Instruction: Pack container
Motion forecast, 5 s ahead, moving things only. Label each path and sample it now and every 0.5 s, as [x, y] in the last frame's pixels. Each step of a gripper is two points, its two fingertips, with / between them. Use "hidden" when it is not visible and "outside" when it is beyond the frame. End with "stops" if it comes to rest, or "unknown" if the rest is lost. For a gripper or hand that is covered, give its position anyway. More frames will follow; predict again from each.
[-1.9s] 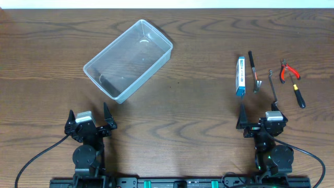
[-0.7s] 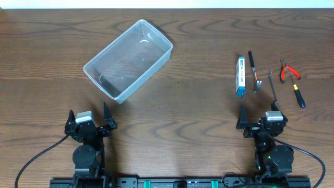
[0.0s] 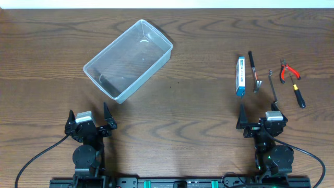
robot's left gripper: [76, 110]/[104, 103] [76, 110]/[104, 103] [76, 110]/[104, 103] [62, 98]/[95, 92] [16, 44]/[64, 37] [30, 51]/[74, 45] [54, 56]/[78, 52] [87, 52]/[92, 51] [81, 61]/[87, 57] [94, 73]/[96, 71] [93, 78]/[99, 73]
robot's right gripper: [242, 105]/[271, 103] [242, 105]/[271, 103] [242, 104]/[271, 103] [259, 91]/[294, 91] [268, 15]/[312, 5] [255, 9]/outside [260, 20]/[288, 13] [253, 39]/[273, 35] [235, 45]/[253, 40] [222, 51]/[239, 45] [220, 54]/[238, 47]

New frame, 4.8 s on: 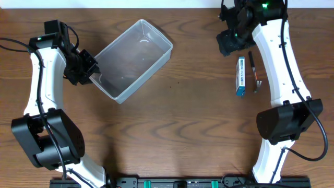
clear plastic container: [128, 61] [128, 61] [128, 61] [128, 61] [128, 61] [128, 61] [128, 61] [128, 61] [128, 61] [131, 64] [143, 65]
robot's left gripper: [93, 77]/[99, 72] [92, 79]/[97, 74] [93, 83]/[98, 79] [96, 87]/[100, 83] [96, 83]/[100, 80] [98, 83]/[102, 80] [100, 85]/[104, 82] [100, 88]/[104, 84] [100, 88]/[104, 84] [100, 88]/[104, 84] [110, 86]/[114, 83]
robot's right gripper: [221, 50]/[239, 44] [219, 58]/[236, 52] [213, 57]/[230, 50] [212, 54]/[228, 46] [174, 49]/[194, 32] [165, 52]/[182, 35] [160, 44]/[179, 29] [159, 42]/[178, 27] [159, 52]/[173, 41] [168, 53]/[172, 50] [181, 58]/[183, 56]

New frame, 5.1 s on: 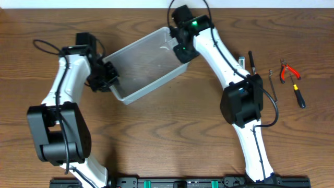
clear plastic container: [146, 65] [158, 64] [170, 62] [174, 61] [175, 60] [176, 59] [176, 59] [175, 59] [175, 62] [175, 65] [173, 66]
robot's left gripper: [115, 85]/[119, 82] [132, 81]/[137, 79] [136, 75]/[141, 73] [136, 72]/[141, 71] [136, 70]/[141, 69] [137, 68]/[141, 68] [137, 68]/[141, 68] [138, 68]/[140, 68] [135, 67]/[137, 67] [135, 64]/[137, 64] [132, 60]/[134, 60]
robot's right gripper: [186, 58]/[188, 57] [204, 62]/[207, 60] [210, 58]/[216, 56] [214, 62]/[219, 60] [214, 60]/[231, 55] [212, 49]/[225, 44] [213, 49]/[217, 47] [215, 59]/[216, 59] [216, 64]/[216, 63] [213, 69]/[217, 68] [209, 72]/[213, 71]

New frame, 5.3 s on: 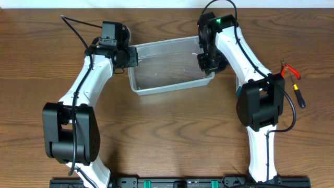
robot's left gripper: [132, 57]/[133, 57] [132, 54]/[140, 54] [128, 54]/[143, 53] [127, 50]/[142, 49] [92, 27]/[113, 23] [55, 44]/[77, 33] stops
robot's right gripper: [207, 75]/[213, 73] [196, 77]/[219, 71] [194, 68]/[217, 62] [204, 41]/[228, 34] [248, 20]/[276, 18] [286, 30]/[315, 36] [282, 34]/[310, 38] [276, 38]/[298, 40] [255, 58]/[277, 58] [264, 52]/[290, 50] [261, 76]/[288, 73]

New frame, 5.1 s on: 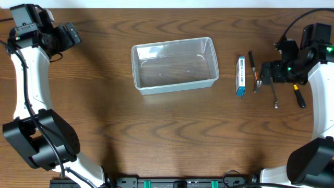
robot's right gripper: [260, 76]/[286, 74] [264, 72]/[286, 71] [272, 69]/[285, 68] [262, 77]/[274, 77] [257, 78]/[269, 78] [255, 81]/[266, 80] [253, 85]/[262, 84] [253, 85]/[262, 84] [251, 87]/[260, 87] [252, 89]/[259, 89] [254, 89]/[256, 89]

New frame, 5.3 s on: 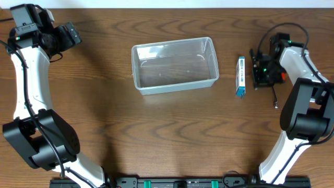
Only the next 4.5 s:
small black-handled hammer: [255, 69] [224, 63] [193, 56] [162, 50] [172, 69] [173, 76] [170, 76] stops
robot's right gripper: [256, 86]/[257, 85] [264, 40]/[266, 39] [204, 38]/[205, 36] [186, 59]/[186, 57] [193, 77]/[193, 75] [192, 82]/[193, 74] [192, 57]/[201, 45] [251, 45]/[265, 44] [240, 67]/[256, 68] [234, 76]/[250, 77]

